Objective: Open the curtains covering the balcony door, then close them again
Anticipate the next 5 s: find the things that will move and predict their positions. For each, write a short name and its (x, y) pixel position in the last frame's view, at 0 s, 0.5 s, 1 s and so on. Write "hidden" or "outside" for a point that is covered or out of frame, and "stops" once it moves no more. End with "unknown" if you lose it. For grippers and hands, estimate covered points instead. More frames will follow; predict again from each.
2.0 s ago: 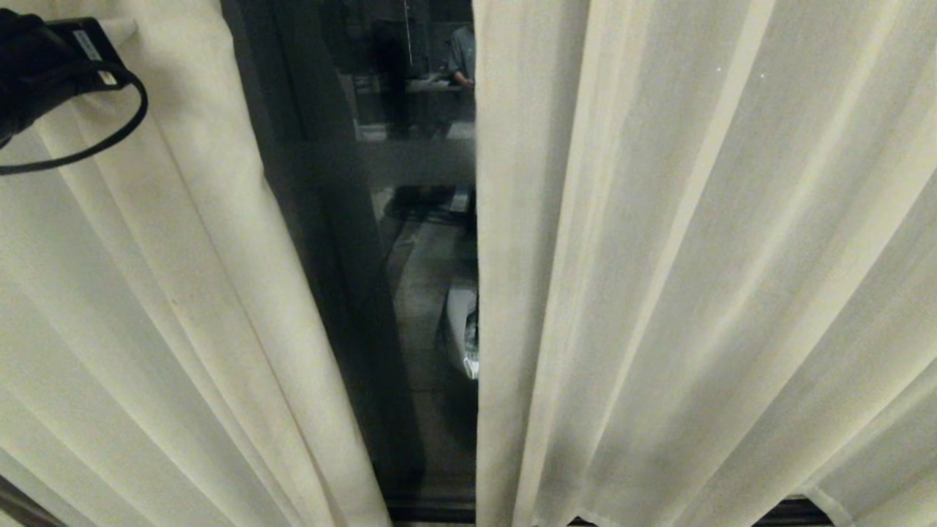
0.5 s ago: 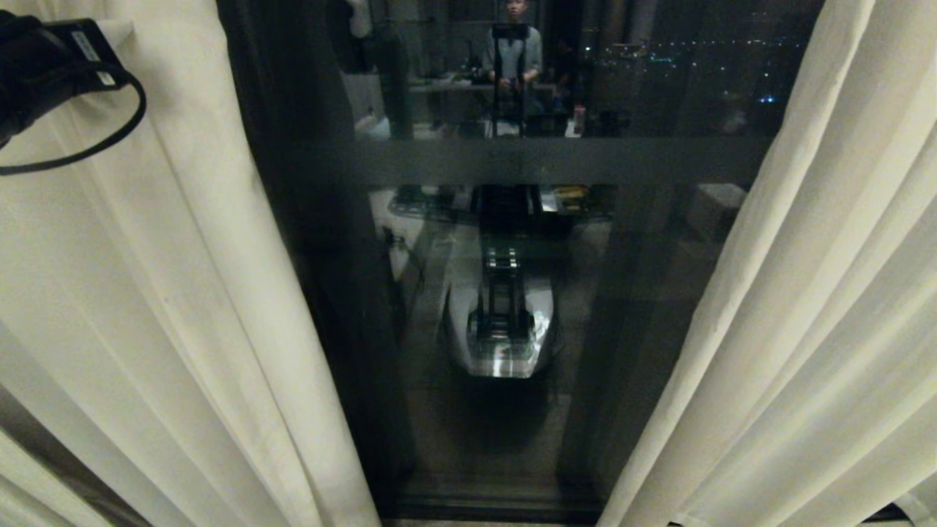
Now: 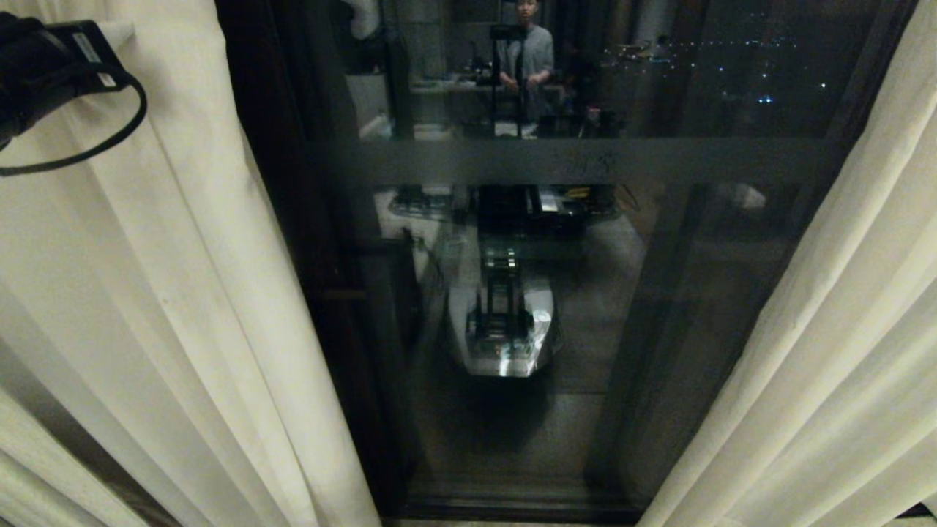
white sheer curtain: (152, 300) (150, 303) (136, 307) (118, 325) (99, 351) (88, 370) (88, 369) (93, 360) (97, 342) (100, 334) (101, 332)
white sheer curtain: (840, 344) (851, 376) stops
robot's left gripper: (112, 40) (115, 41) (86, 19) (17, 30) outside outside stops

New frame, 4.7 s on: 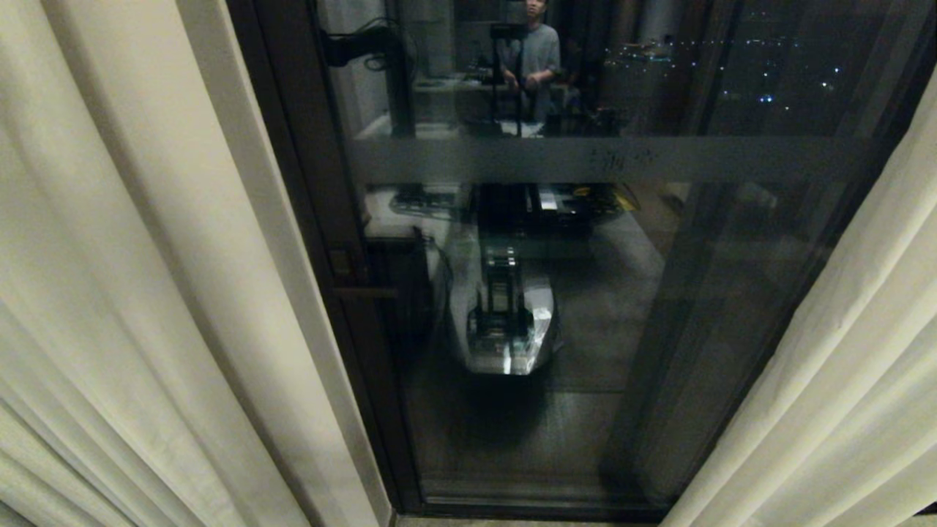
robot's left gripper: outside outside outside outside (47, 134) (142, 216) (141, 442) outside outside stops

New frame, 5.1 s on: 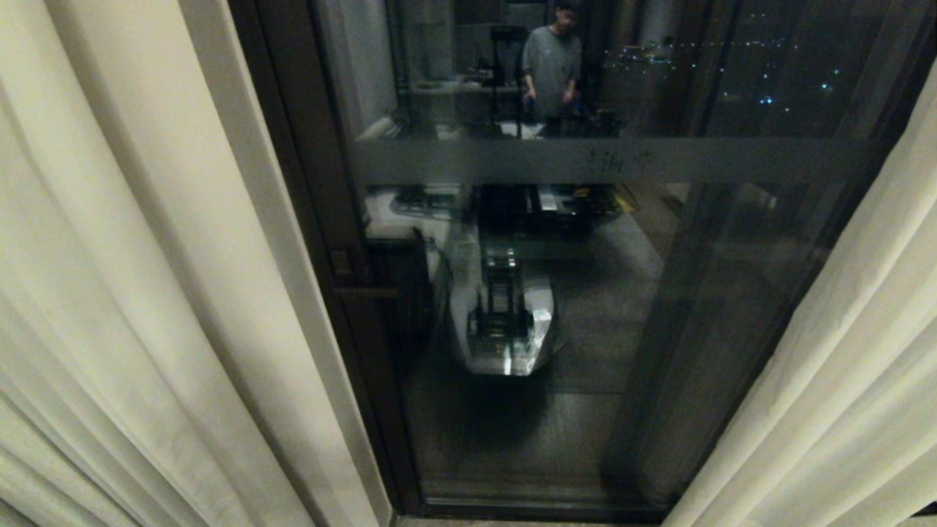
white sheer curtain: (104, 331) (97, 341) (80, 381) (71, 405) (63, 425) (59, 436) stops
white sheer curtain: (854, 379) (842, 350) (817, 309) (792, 288) (761, 271) (723, 260) stops

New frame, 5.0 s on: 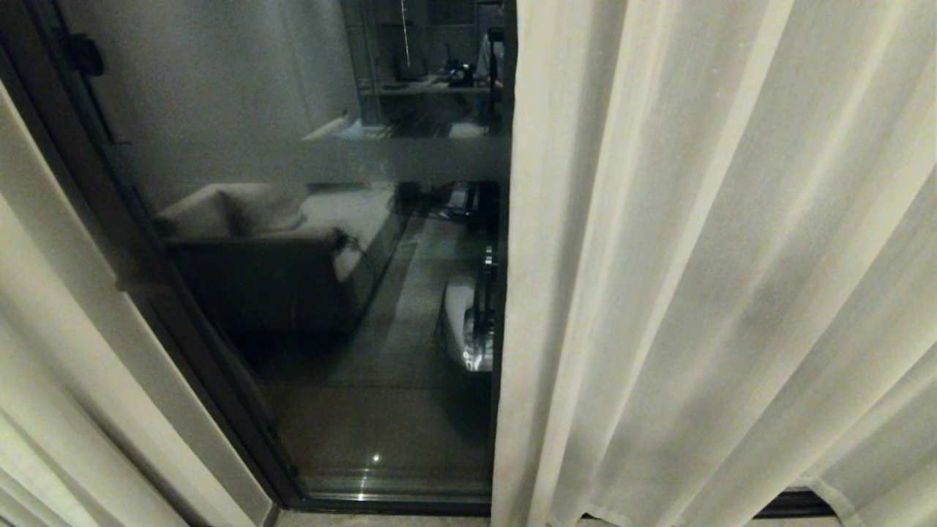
white sheer curtain: (720, 259) (720, 259) (720, 259) (721, 259) (721, 260) (721, 260) (728, 262) (745, 265) (754, 264) stops
robot's right gripper: outside (808, 132) (635, 139) (582, 142) (606, 125) (627, 111) (697, 120) (779, 119) (791, 119) (833, 119) (859, 121)

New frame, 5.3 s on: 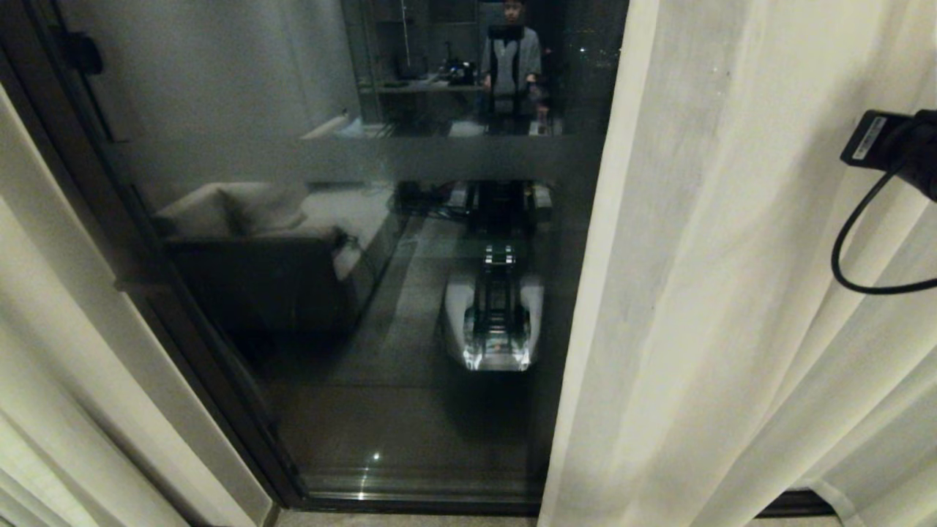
white sheer curtain: (59, 436) (59, 436) (59, 436) (57, 441) (51, 454) (45, 466) (39, 477) (33, 488) (26, 497) (19, 506) (13, 514)
robot's right gripper: (861, 122) (860, 125) (858, 128) (858, 131) (863, 130) (879, 130) (885, 135) (886, 136) (886, 143) (891, 142) (899, 143)

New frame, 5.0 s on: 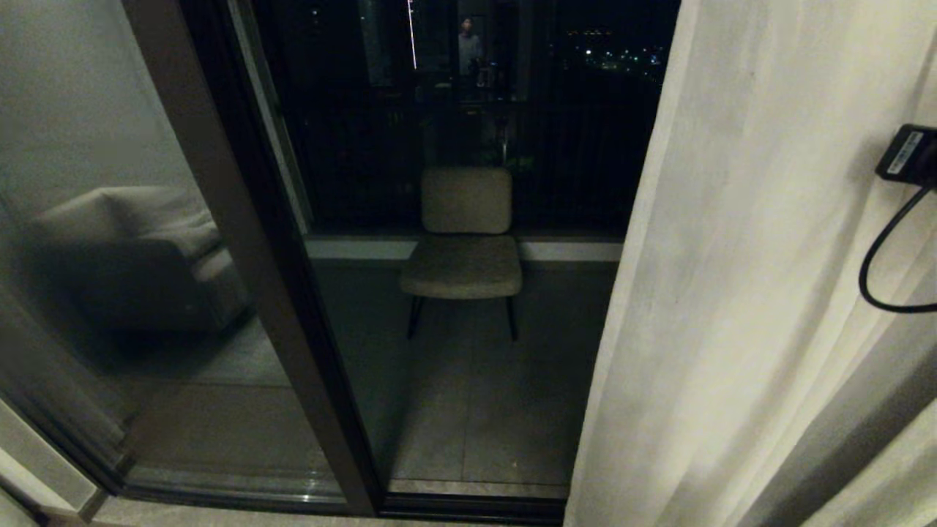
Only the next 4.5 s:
white sheer curtain: (776, 278) (772, 275) (776, 281) (781, 287) (790, 295) (810, 304) (823, 311) (836, 326) stops
robot's right gripper: (899, 143) (905, 143) (908, 144) (923, 146) outside outside outside stops

